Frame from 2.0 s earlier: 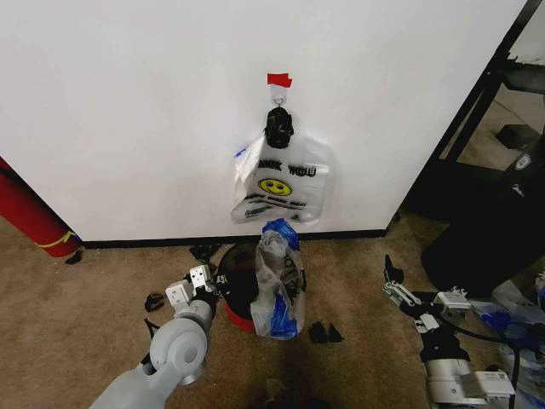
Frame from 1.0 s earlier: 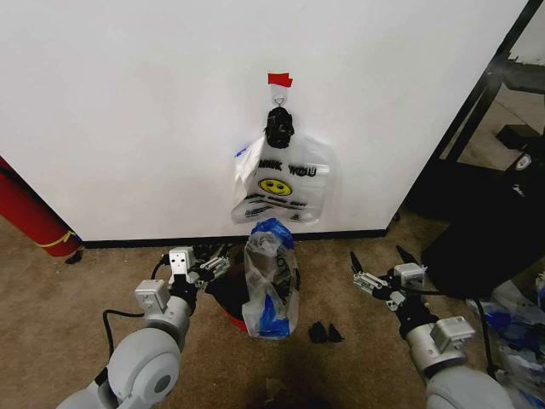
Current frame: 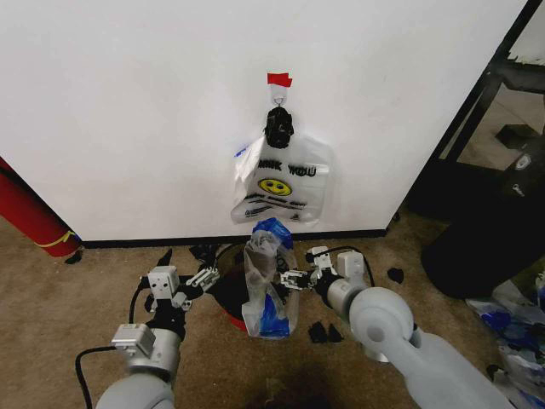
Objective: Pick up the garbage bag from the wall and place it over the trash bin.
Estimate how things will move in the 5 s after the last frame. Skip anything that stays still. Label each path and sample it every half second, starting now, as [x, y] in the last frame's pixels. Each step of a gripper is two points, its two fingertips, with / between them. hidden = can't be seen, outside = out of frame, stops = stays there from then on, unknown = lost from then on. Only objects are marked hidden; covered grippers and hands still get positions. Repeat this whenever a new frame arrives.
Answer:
clear plastic bag with blue handles: [271, 280] [271, 280] [271, 280] [271, 280] [272, 281] [276, 278] [278, 271] [279, 263] [282, 260] [287, 259] [289, 258]
red trash bin with black rim: [252, 285] [252, 285] [252, 285] [252, 285] [253, 286] [256, 282] [259, 272] [260, 261] [261, 256] [263, 256] [265, 254]
robot's left gripper: [172, 250]/[212, 248] [172, 255]/[212, 252] [172, 255]/[212, 251] [176, 251]/[215, 247] [178, 250]/[216, 246] [182, 251]/[220, 247] [190, 237]/[230, 237] [214, 221]/[252, 226] [241, 201]/[279, 210] [257, 209]/[287, 213] [269, 222]/[278, 223]
robot's right gripper: [310, 264]/[280, 269] [310, 267]/[280, 268] [303, 272]/[273, 272] [300, 276]/[275, 275] [290, 275]/[281, 275] [288, 273]/[288, 273] [297, 264]/[296, 264] [297, 258]/[297, 258] [299, 253]/[298, 253] [304, 251]/[303, 251] [305, 250]/[305, 250]

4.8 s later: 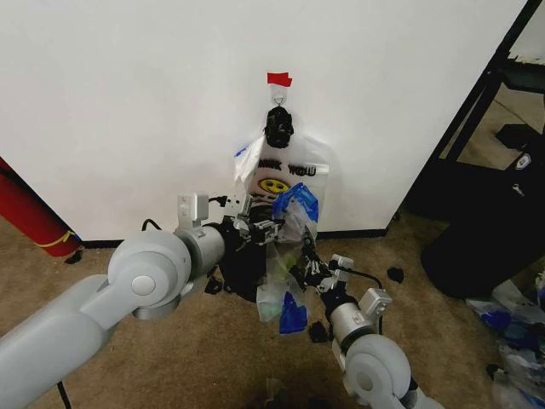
clear plastic bag with blue handles: [289, 258] [289, 258] [275, 254] [270, 254] [267, 253] [267, 252] [267, 251] stops
red trash bin with black rim: [265, 254] [266, 253] [259, 258] [257, 260] [258, 259] [263, 255] [267, 251] [271, 250] [274, 250] stops
robot's left gripper: [266, 217]/[282, 219] [271, 224]/[272, 224] [249, 213]/[249, 213] [219, 210]/[219, 210] [212, 217]/[212, 217] [201, 216]/[201, 216] [196, 213]/[202, 214] [204, 241]/[231, 243] [237, 252]/[273, 257] [249, 257]/[283, 264] [262, 261]/[280, 264]
robot's right gripper: [306, 251]/[305, 251] [306, 250]/[305, 250] [304, 252]/[303, 252] [295, 254]/[295, 254] [297, 248]/[297, 248] [300, 246]/[300, 246] [307, 244]/[307, 243] [314, 241]/[314, 241] stops

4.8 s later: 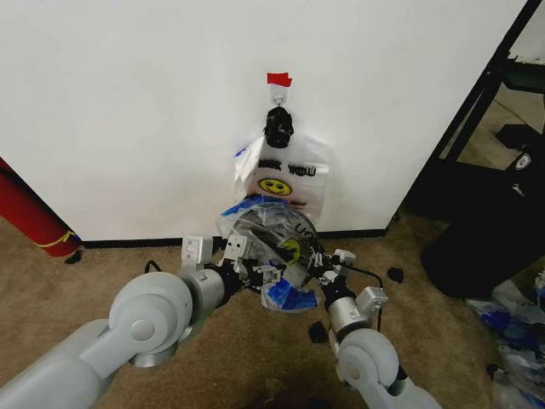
clear plastic bag with blue handles: [271, 250] [272, 249] [274, 246] [276, 244] [277, 241] [280, 240] [284, 241] [288, 242] [290, 240] [294, 236] [295, 234]
red trash bin with black rim: [276, 249] [277, 248] [278, 245] [281, 242] [283, 239] [286, 238] [290, 240] [293, 241] [294, 240] [298, 237] [299, 235]
robot's left gripper: [256, 261]/[283, 266] [268, 267]/[275, 268] [267, 267]/[267, 267] [258, 276]/[258, 276] [247, 282]/[247, 282] [234, 272]/[234, 272] [234, 271]/[239, 272] [220, 261]/[246, 267] [261, 237]/[271, 241] [300, 241]/[300, 241] [301, 243]/[301, 243]
robot's right gripper: [311, 240]/[311, 240] [313, 240]/[312, 240] [315, 239]/[315, 238] [325, 232]/[325, 232] [328, 231]/[328, 231] [322, 237]/[322, 237] [323, 239]/[323, 239] [333, 241]/[332, 241] [333, 235]/[333, 235] [337, 231]/[337, 231] [337, 229]/[337, 229]

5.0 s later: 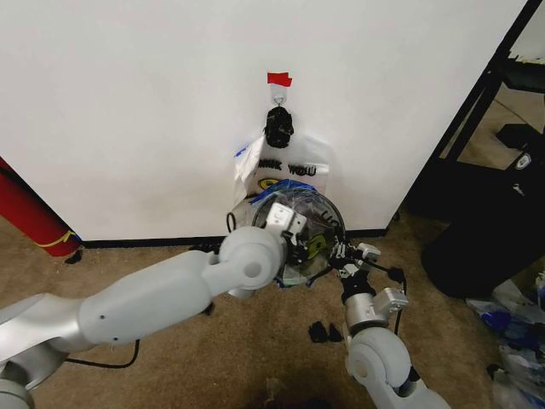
clear plastic bag with blue handles: [295, 234] [293, 235] [291, 237] [289, 239] [286, 241] stops
red trash bin with black rim: [299, 235] [296, 236] [294, 238] [291, 240] [288, 241] stops
robot's left gripper: [301, 243]/[301, 243] [298, 241]/[298, 241] [286, 235]/[286, 235] [285, 232]/[285, 232] [279, 237]/[279, 237] [282, 239]/[282, 239] [294, 247]/[294, 247] [305, 261]/[305, 262] [309, 257]/[309, 257] [301, 248]/[301, 248] [300, 244]/[300, 244]
robot's right gripper: [337, 229]/[337, 229] [334, 230]/[334, 230] [332, 231]/[332, 230] [331, 234]/[331, 234] [329, 234]/[329, 234] stops

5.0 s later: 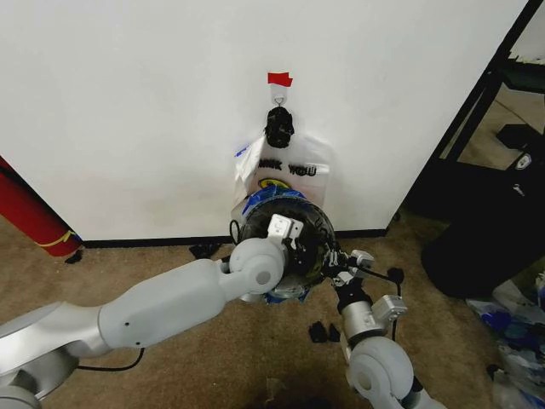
clear plastic bag with blue handles: [285, 244] [284, 243] [283, 244] [282, 247] [281, 251] stops
red trash bin with black rim: [287, 245] [286, 243] [285, 244] [284, 247] [283, 251] stops
robot's left gripper: [300, 244]/[300, 244] [302, 233]/[302, 233] [304, 235]/[305, 235] [301, 237]/[301, 237] [304, 245]/[304, 245] [302, 259]/[302, 259] [307, 265]/[307, 265] [303, 260]/[304, 260] [301, 269]/[301, 269] [301, 263]/[301, 263] [294, 248]/[294, 248]

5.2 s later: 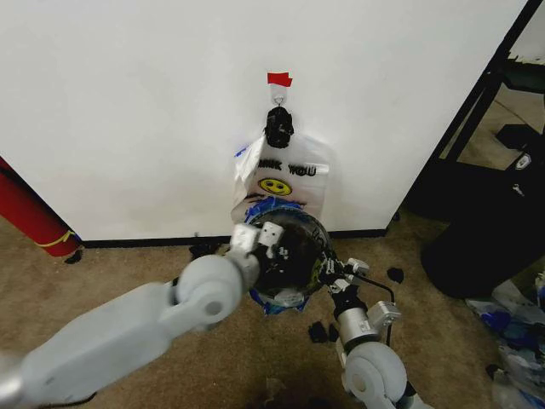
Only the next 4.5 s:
robot's left gripper: [287, 245]/[287, 246] [250, 198]/[266, 198] [233, 209]/[249, 207] [247, 215]/[253, 215] [246, 215]/[248, 215] [245, 214]/[245, 214] [236, 220]/[236, 220] [230, 217]/[238, 216] [209, 221]/[234, 221] [212, 217]/[240, 212]

